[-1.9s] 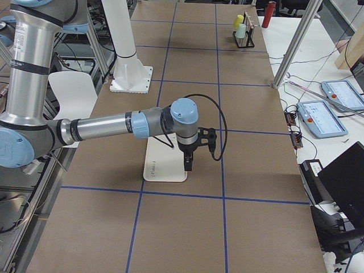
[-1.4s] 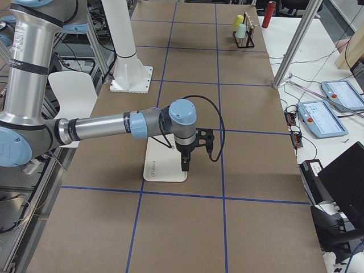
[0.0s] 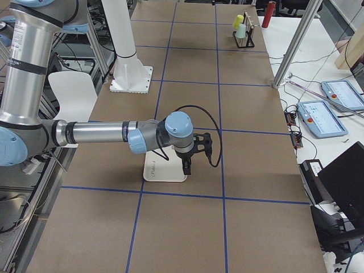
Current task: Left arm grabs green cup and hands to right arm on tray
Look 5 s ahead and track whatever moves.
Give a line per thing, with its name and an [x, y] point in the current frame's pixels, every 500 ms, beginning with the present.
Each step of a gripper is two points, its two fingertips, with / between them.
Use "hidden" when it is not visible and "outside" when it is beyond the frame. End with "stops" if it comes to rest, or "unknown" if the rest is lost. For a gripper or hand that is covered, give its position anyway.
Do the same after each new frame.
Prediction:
pale green cup: [241, 31] [241, 31] [241, 31] [241, 31] [241, 31] [241, 31] [241, 31] [241, 31] [242, 31] [244, 25] [245, 19]
robot's left gripper: [214, 4]/[213, 8] [225, 17]/[226, 22] [232, 25]/[233, 31] [235, 26]/[236, 33] [237, 28]/[238, 34] [239, 27]/[241, 33] [240, 27]/[242, 33] [241, 27]/[243, 33] [241, 28]/[243, 33] [245, 22]/[247, 26] [246, 15]/[248, 18]

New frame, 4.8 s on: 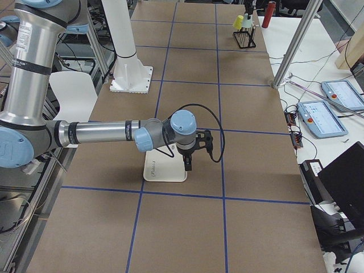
pale green cup: [247, 20] [241, 15] [232, 18] [222, 21] [213, 25] [204, 24] [197, 22] [196, 20] [196, 19] [193, 20] [190, 21]
robot's left gripper: [246, 17]/[248, 21] [241, 11]/[243, 14] [230, 11]/[233, 13] [217, 19]/[221, 19] [211, 23]/[216, 21] [201, 24]/[207, 20] [194, 23]/[199, 15] [193, 21]/[199, 12] [193, 21]/[199, 12] [191, 22]/[197, 14] [188, 25]/[194, 16]
robot's right gripper: [187, 149]/[189, 167] [190, 145]/[193, 163] [206, 124]/[208, 141] [215, 89]/[215, 105] [209, 69]/[208, 86] [199, 55]/[196, 72] [193, 44]/[190, 60] [191, 35]/[187, 50] [191, 29]/[186, 44] [191, 26]/[186, 40] [190, 25]/[187, 36]

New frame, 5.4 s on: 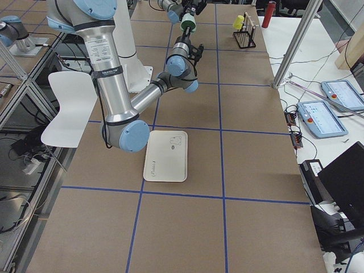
pale green cup: [188, 23] [189, 23] [187, 43] [184, 70] [183, 100] [183, 129] hidden hidden hidden hidden [169, 150]
robot's left gripper: [186, 26]/[193, 17] [185, 27]/[194, 15] [189, 27]/[198, 15] [195, 36]/[203, 27] [197, 39]/[205, 31] stops
robot's right gripper: [189, 28]/[188, 33] [188, 30]/[188, 31] [187, 38]/[187, 38] [184, 75]/[184, 75] [185, 113]/[184, 114] [181, 139]/[181, 140] [181, 154]/[180, 155] [176, 154]/[176, 154] [178, 146]/[178, 147] [177, 150]/[177, 150] [171, 152]/[171, 152]

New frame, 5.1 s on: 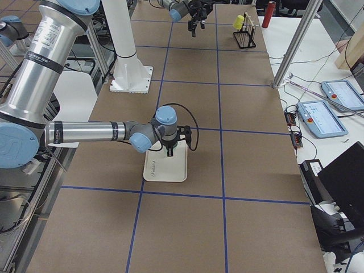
robot's left gripper: [195, 38]/[203, 30] [195, 38]/[203, 30] [195, 38]/[203, 30] [195, 38]/[203, 31] [199, 36]/[207, 30] [212, 22]/[217, 19] [221, 8]/[222, 9] outside outside outside outside
robot's right gripper: [171, 152]/[171, 152] [172, 153]/[172, 154] [171, 155]/[171, 155] [171, 151]/[172, 157] [176, 140]/[176, 157] [183, 145]/[184, 162] [190, 152]/[192, 171] [191, 154]/[195, 173] [192, 157]/[196, 176] stops

